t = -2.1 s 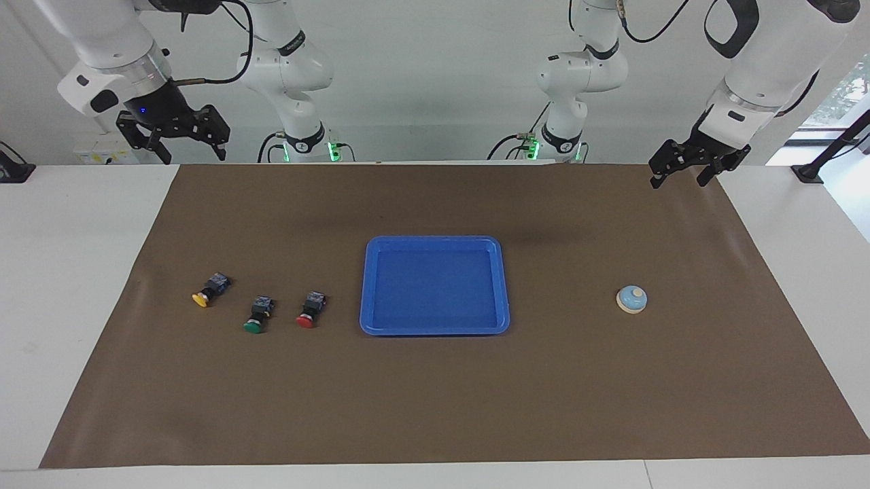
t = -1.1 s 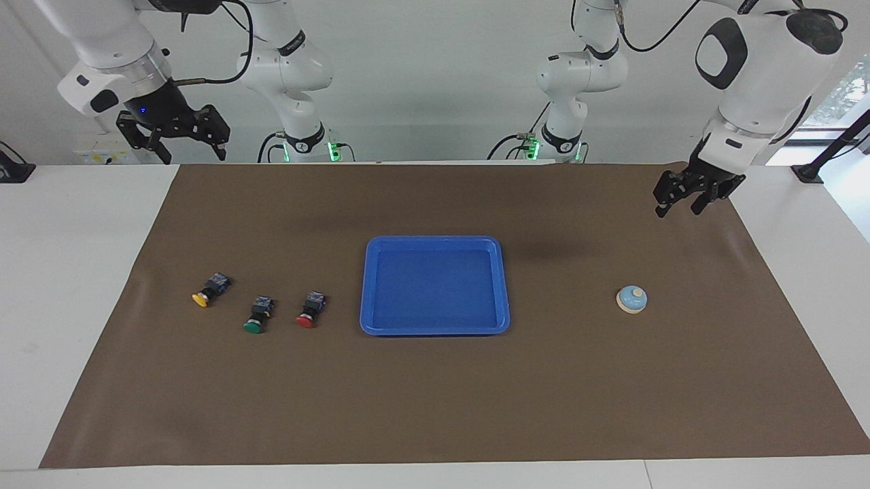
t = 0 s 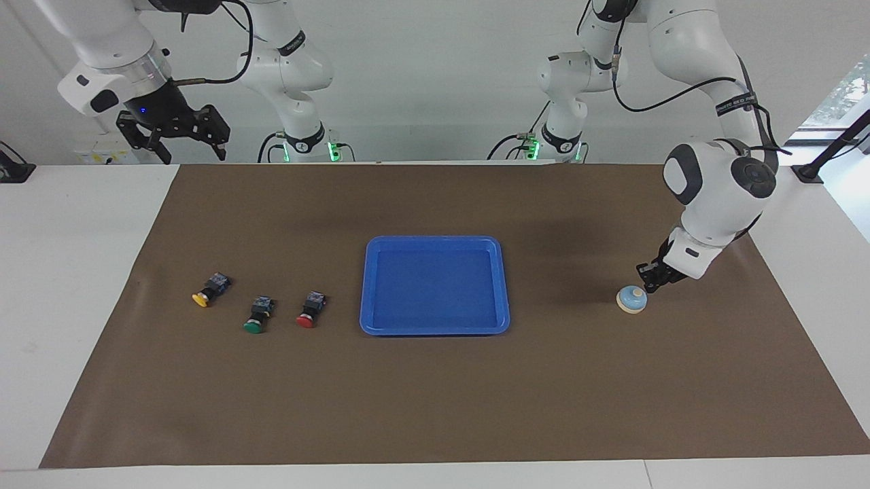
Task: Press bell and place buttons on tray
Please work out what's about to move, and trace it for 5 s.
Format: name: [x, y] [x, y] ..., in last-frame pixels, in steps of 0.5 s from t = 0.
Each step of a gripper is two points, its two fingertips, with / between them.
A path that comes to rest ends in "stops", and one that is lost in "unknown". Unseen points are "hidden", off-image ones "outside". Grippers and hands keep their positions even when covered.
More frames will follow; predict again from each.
robot's left gripper: [652, 288]/[652, 288] [644, 291]/[644, 291] [639, 292]/[639, 292] [673, 251]/[676, 251] [672, 194]/[707, 190] [668, 182]/[710, 178] [661, 176]/[703, 175] stops
robot's right gripper: [170, 160]/[221, 156] [170, 160]/[221, 156] [170, 160]/[221, 156] [169, 159]/[220, 156] [163, 159]/[214, 156] [168, 161]/[218, 159] [228, 206]/[273, 207] [265, 265]/[305, 271] [281, 295]/[318, 301] [286, 306]/[323, 312] [296, 304]/[332, 308]

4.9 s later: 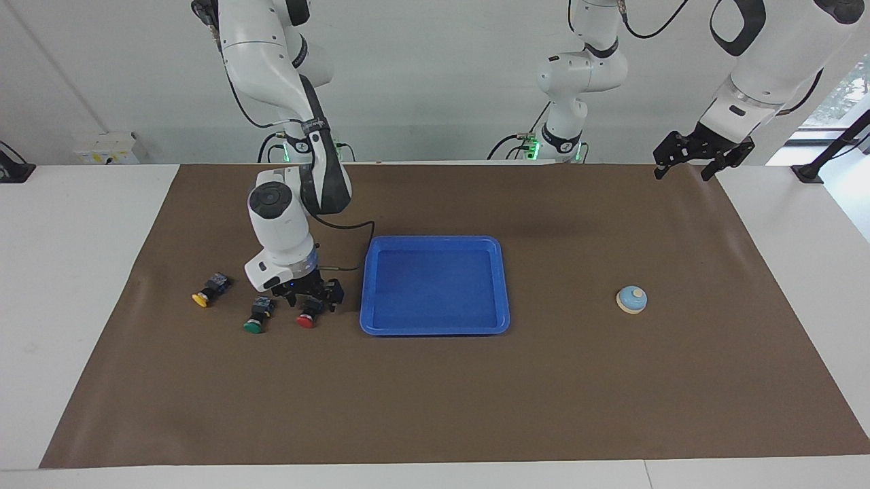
red push button: [310, 310] [310, 310] [312, 311] [343, 300] [395, 290] [401, 298] stops
robot's right gripper: [296, 304]/[332, 308] [298, 305]/[328, 309] [306, 308]/[322, 310] [336, 293]/[353, 296] [396, 286]/[411, 290] [397, 296]/[412, 300] [386, 290]/[416, 299] [326, 275]/[364, 288] [246, 286]/[284, 296] [243, 303]/[278, 312] [248, 313]/[276, 321]

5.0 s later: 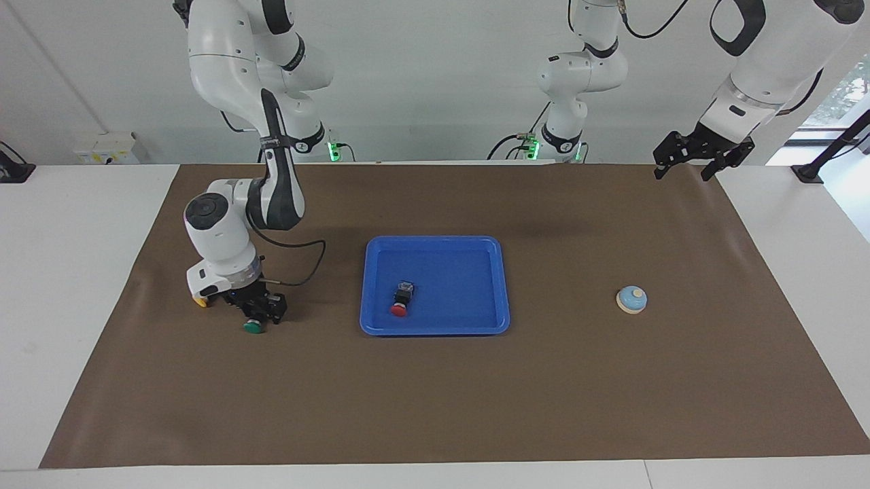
green push button: [258, 315] [265, 314] [319, 303] [393, 286] [428, 288] stops
robot's right gripper: [249, 314]/[275, 321] [258, 314]/[274, 318] [324, 299]/[343, 303] [411, 276]/[429, 279] [430, 290]/[447, 292] [428, 289]/[444, 290] [420, 279]/[456, 285] [386, 267]/[424, 277] [272, 267]/[311, 279] [197, 270]/[232, 286] [198, 268]/[226, 286]

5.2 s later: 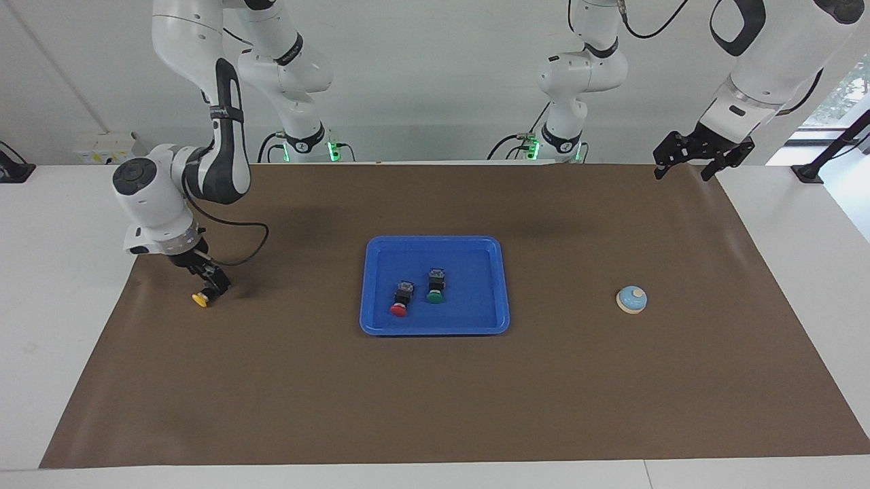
yellow push button: [211, 289] [211, 289] [209, 289] [236, 293] [275, 292] [377, 278] [449, 273] [473, 277] stops
robot's right gripper: [196, 272]/[222, 290] [198, 275]/[222, 293] [209, 283]/[220, 291] [225, 288]/[238, 295] [313, 279]/[329, 285] [402, 266]/[419, 269] [455, 272]/[472, 272] [463, 279]/[479, 279] [456, 278]/[483, 278] [438, 266]/[476, 269] [340, 251]/[384, 257]

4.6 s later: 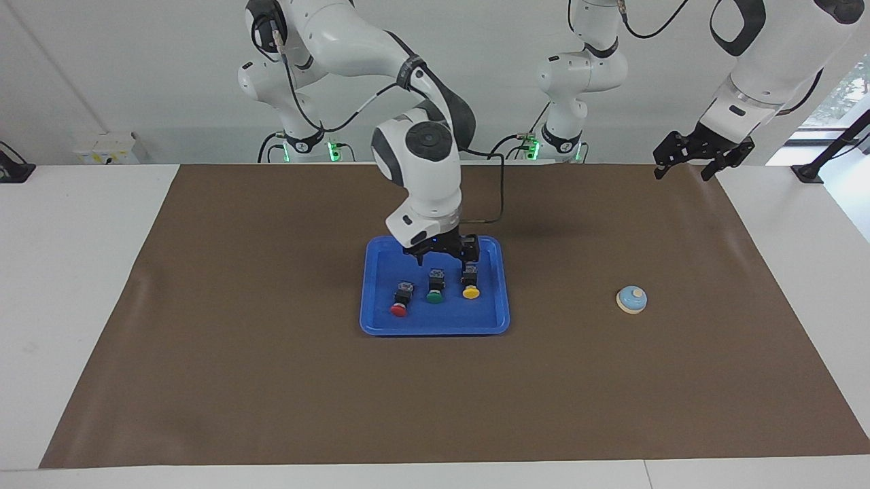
robot's left gripper: [660, 175]/[704, 176] [660, 175]/[704, 176] [660, 175]/[704, 176] [660, 175]/[704, 176] [660, 175]/[704, 176] [660, 175]/[704, 176] [660, 175]/[704, 176] [660, 175]/[703, 176] [661, 215]/[675, 215] [658, 272]/[658, 272] [651, 285]/[652, 285]
robot's right gripper: [419, 263]/[459, 268] [307, 251]/[352, 254] [207, 231]/[256, 228] [159, 165]/[209, 164] [151, 167]/[204, 167] [151, 166]/[204, 166] [153, 163]/[205, 163] stops

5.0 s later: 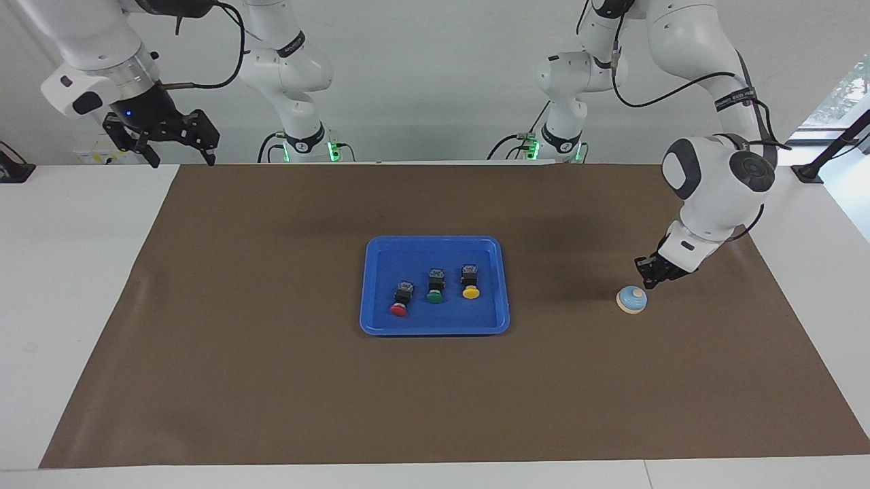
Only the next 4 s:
robot's left gripper: [651, 285]/[651, 285] [642, 287]/[642, 286] [639, 292]/[639, 292] [641, 292]/[642, 292] [672, 242]/[681, 241] [669, 183]/[709, 180] [673, 189]/[716, 186] [661, 187]/[704, 186] [661, 187]/[703, 185]

